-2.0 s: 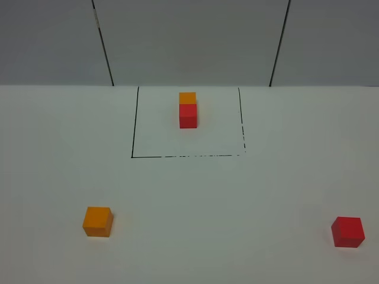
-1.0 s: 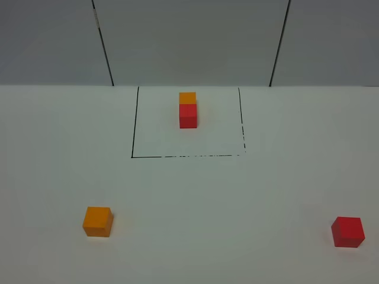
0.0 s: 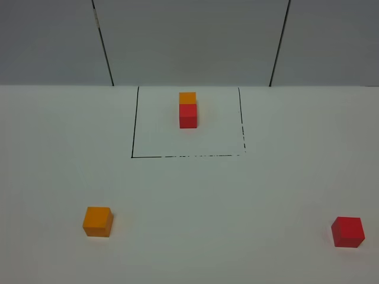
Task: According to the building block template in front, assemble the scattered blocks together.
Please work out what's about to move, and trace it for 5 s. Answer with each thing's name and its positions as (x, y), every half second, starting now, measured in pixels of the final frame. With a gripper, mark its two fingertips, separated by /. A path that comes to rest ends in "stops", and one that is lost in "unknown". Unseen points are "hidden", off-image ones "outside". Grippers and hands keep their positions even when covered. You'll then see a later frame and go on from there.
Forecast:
left gripper: outside outside outside (3, 221)/(25, 209) (23, 197)/(73, 193) (49, 211)/(96, 208) (67, 221)/(113, 219) (81, 224)/(127, 224) (80, 225)/(124, 226) (81, 225)/(114, 229) (84, 213)/(115, 220)

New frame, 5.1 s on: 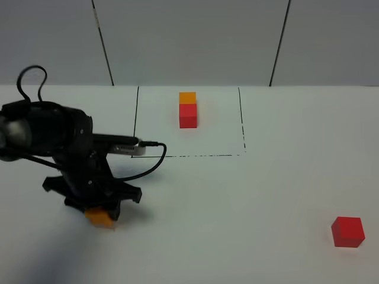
orange block: (101, 214) (132, 172) (162, 160) (193, 184) (204, 188) stops
left gripper: (85, 211)/(115, 218) (121, 168)/(144, 182) (154, 156)/(172, 174) (191, 179)/(198, 202) (203, 183)/(206, 208) (204, 183)/(207, 208) (204, 183)/(206, 208) (205, 183)/(206, 208) (205, 182)/(205, 209) (210, 166)/(213, 193) (215, 149)/(221, 177)

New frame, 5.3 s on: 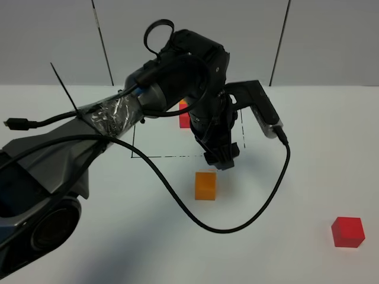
left gripper: (218, 140)/(226, 168) (109, 112)/(133, 132) (18, 89)/(54, 102) outside outside outside outside outside outside outside outside

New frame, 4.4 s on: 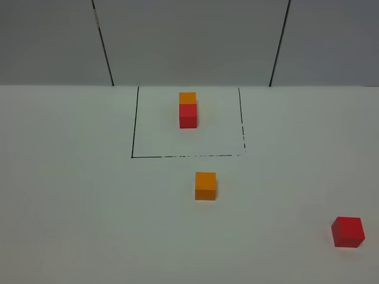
right gripper: outside outside outside outside outside outside (324, 229)/(377, 225) (318, 232)/(374, 228) (318, 237)/(373, 233) (318, 243)/(373, 239) (332, 242)/(365, 239)

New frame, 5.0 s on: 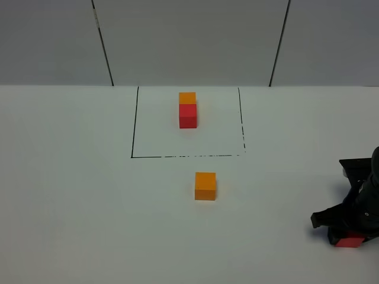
red block: (349, 232) (327, 211) (305, 189) (274, 189) (254, 187) (241, 186) (237, 187) (237, 187) (235, 187) (231, 186) (228, 186)
right gripper: (333, 241)/(364, 238) (319, 226)/(336, 211) (305, 211)/(308, 184) (280, 210)/(274, 184) (262, 208)/(253, 182) (250, 209)/(242, 182) (245, 210)/(238, 183) (244, 211)/(238, 183) (241, 210)/(235, 183) (238, 210)/(232, 182) (234, 210)/(228, 182)

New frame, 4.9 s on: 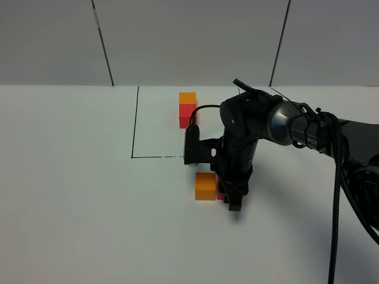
right gripper: (235, 209)/(229, 182) (234, 210)/(228, 182) (233, 211)/(227, 183) (232, 211)/(226, 183) (220, 206)/(224, 168) (217, 164)/(235, 134) (268, 121)/(309, 100) (256, 151)/(279, 123) (217, 178)/(225, 144) (204, 187)/(210, 152) (212, 200)/(216, 163)

